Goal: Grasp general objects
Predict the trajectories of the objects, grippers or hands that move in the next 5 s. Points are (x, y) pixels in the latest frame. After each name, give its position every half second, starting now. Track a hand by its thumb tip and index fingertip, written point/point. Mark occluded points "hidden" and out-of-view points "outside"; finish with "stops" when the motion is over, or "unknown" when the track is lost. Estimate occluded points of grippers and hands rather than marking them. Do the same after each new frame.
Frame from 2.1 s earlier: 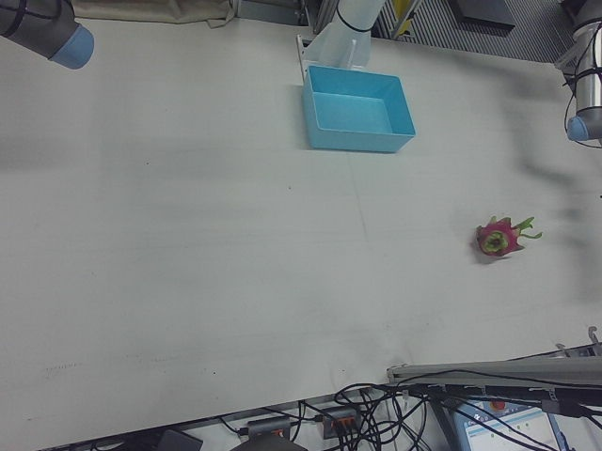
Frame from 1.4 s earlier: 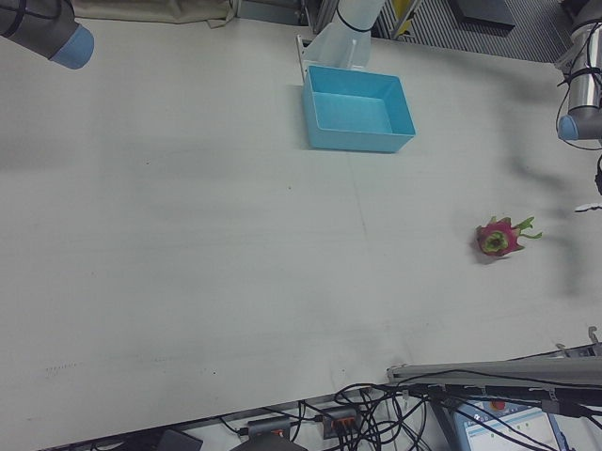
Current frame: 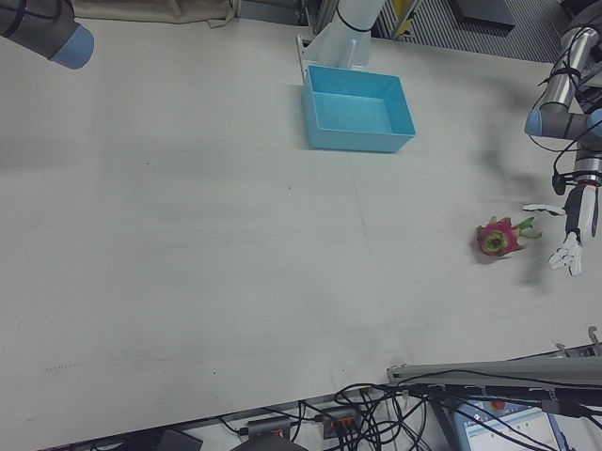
pink dragon fruit: (500, 238) (500, 238) (500, 238) (498, 238) (487, 234) (476, 229) (467, 227) (464, 228) (462, 229) (465, 234) (466, 235)
white five-fingered robot hand: (523, 208)/(549, 261) (514, 211)/(536, 259) (505, 215)/(523, 257) (497, 217)/(510, 254) (491, 213)/(502, 246) (485, 209)/(494, 237) (484, 206)/(493, 229) (492, 205)/(503, 220) (501, 203)/(515, 217) (520, 198)/(537, 250) (505, 200)/(532, 259)

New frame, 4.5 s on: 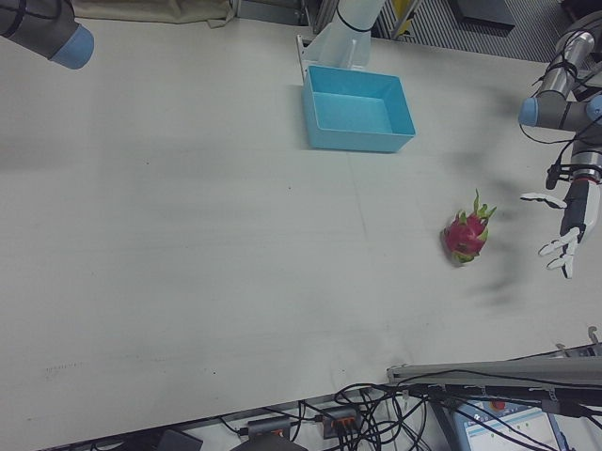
pink dragon fruit: (466, 235) (466, 235) (466, 235) (466, 235) (466, 235) (466, 233) (466, 227) (468, 219) (476, 205) (477, 186) (434, 141)
white five-fingered robot hand: (521, 197)/(539, 253) (503, 200)/(531, 259) (485, 203)/(524, 265) (472, 206)/(507, 266) (461, 208)/(489, 265) (453, 209)/(474, 261) (453, 208)/(467, 251) (456, 201)/(464, 242) (468, 184)/(466, 223) (473, 165)/(461, 201) (441, 124)/(416, 150)

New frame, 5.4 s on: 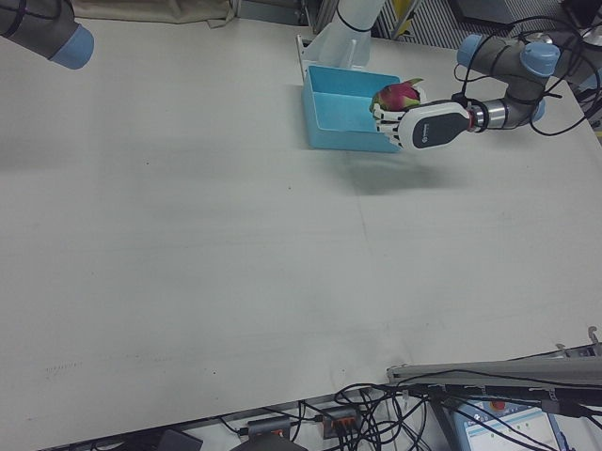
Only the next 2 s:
pink dragon fruit: (397, 101) (380, 106) (363, 110) (357, 112) (357, 112)
white five-fingered robot hand: (412, 88)/(375, 105) (406, 81)/(363, 99) (400, 73)/(350, 94) (410, 82)/(362, 107) (424, 96)/(380, 123)

